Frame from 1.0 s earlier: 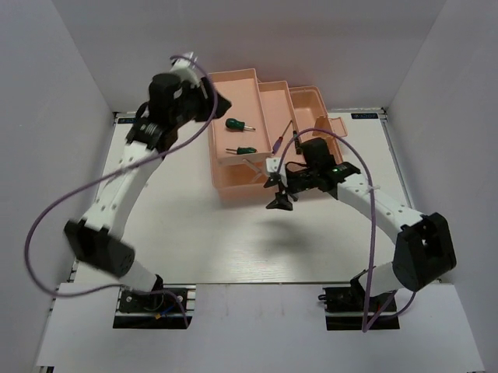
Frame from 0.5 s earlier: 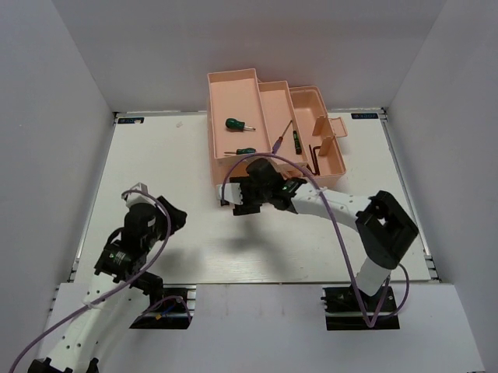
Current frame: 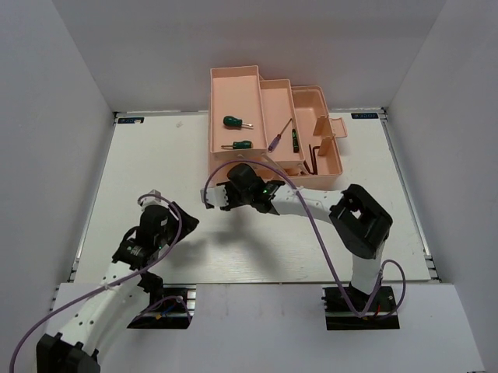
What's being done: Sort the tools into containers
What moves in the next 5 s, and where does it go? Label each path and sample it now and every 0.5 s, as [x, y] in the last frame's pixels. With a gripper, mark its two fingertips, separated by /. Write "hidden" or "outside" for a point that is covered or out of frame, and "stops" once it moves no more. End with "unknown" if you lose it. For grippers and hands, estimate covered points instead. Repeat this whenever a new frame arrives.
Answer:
stubby green screwdriver: [237, 122] [237, 120] [237, 121] [237, 121] [240, 126] [252, 127] [259, 126] [263, 124] [266, 125] [270, 127] [277, 125]
slimmer stubby green screwdriver: [239, 145] [239, 145] [239, 145] [239, 145] [245, 150] [260, 152] [269, 152] [271, 149] [274, 151] [281, 153] [289, 150]
purple-handled screwdriver: [279, 137] [279, 137] [279, 137] [279, 137] [282, 139] [290, 139] [296, 138] [299, 137] [301, 137] [303, 135] hidden
thin black-green screwdriver: [295, 139] [295, 139] [295, 139] [295, 140] [298, 143] [304, 145] [308, 145] [311, 143] [314, 143] [318, 141] [322, 139]
robot's left gripper: [184, 229]/[197, 220] [198, 230]/[209, 219] [200, 224]/[211, 214] [199, 228]/[209, 218] [207, 223]/[217, 212] [216, 211]/[216, 211] [221, 189]/[223, 186] [225, 184]/[227, 181] [226, 179]/[228, 176] [226, 177]/[228, 174] [228, 166]/[230, 163]
robot's right gripper: [233, 194]/[232, 186] [228, 182]/[228, 182] [231, 193]/[230, 176] [230, 183]/[230, 182] [234, 188]/[234, 188] [236, 188]/[236, 187] [239, 187]/[239, 186] [239, 193]/[243, 174] [249, 206]/[253, 189] [331, 102]/[331, 102] [379, 142]/[382, 141]

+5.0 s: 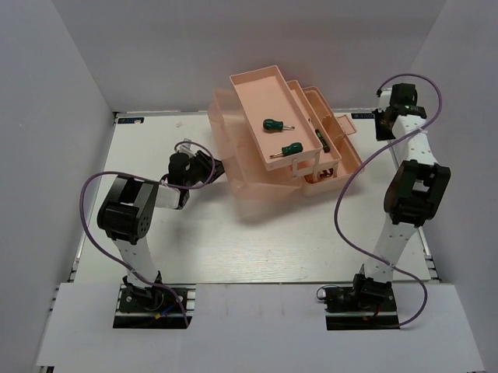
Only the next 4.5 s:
pink plastic toolbox: [279, 138] [280, 135] [285, 129] [299, 140] [300, 141] [310, 141] [315, 143] [314, 144] [309, 144] [307, 145]
stubby green screwdriver: [276, 125] [282, 124] [288, 127] [297, 139] [297, 140] [306, 141] [312, 144] [311, 144] [306, 145] [304, 145]
slimmer stubby green screwdriver: [289, 150] [294, 149] [285, 152] [294, 163] [294, 163] [308, 165] [320, 168] [318, 169] [309, 169] [306, 169]
robot's left gripper: [227, 167]/[230, 164] [230, 157]/[232, 154] [237, 126]/[239, 123] [269, 133]/[271, 131] [259, 144]/[262, 142] [271, 160]/[274, 160] [268, 176]/[274, 176] [235, 165]/[248, 163] [232, 176]/[245, 174] [219, 179]/[241, 179]
robot's right gripper: [379, 139]/[381, 139] [348, 155]/[349, 155] [332, 169]/[332, 169] [332, 175]/[332, 175] [351, 160]/[357, 161] [353, 150]/[361, 151] [358, 149]/[366, 149] [350, 162]/[355, 162] [341, 165]/[345, 165] [350, 172]/[374, 171]

